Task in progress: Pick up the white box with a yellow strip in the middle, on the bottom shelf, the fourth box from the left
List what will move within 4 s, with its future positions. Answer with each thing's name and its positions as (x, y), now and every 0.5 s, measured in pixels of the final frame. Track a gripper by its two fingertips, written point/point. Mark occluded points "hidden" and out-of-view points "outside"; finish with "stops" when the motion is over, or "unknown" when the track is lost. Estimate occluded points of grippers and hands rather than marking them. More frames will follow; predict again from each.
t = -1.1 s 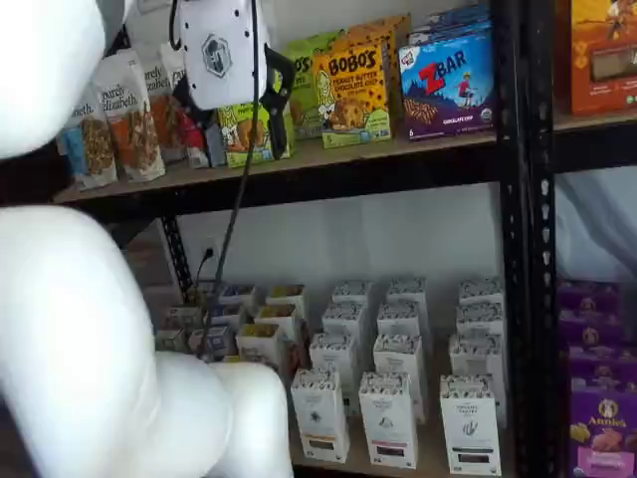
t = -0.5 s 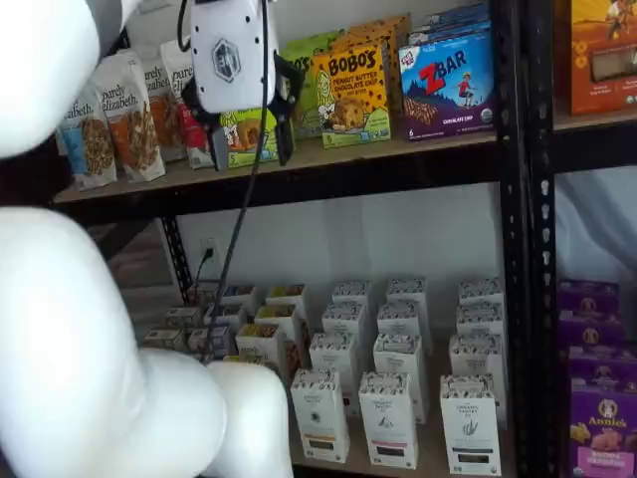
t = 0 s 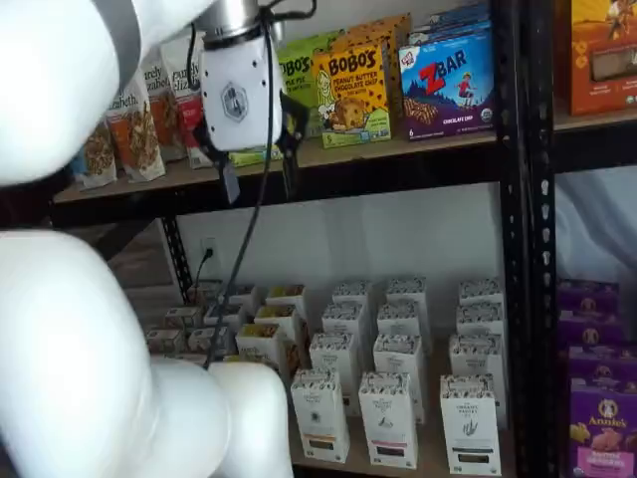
gripper: (236, 193)/(292, 188) (250, 222)/(302, 218) (260, 240)/(309, 233) (259, 254)/(304, 249) (255, 273)/(297, 267) (256, 298)/(297, 294) (254, 327)/(293, 326) (260, 336)/(298, 335) (271, 338)/(307, 337)

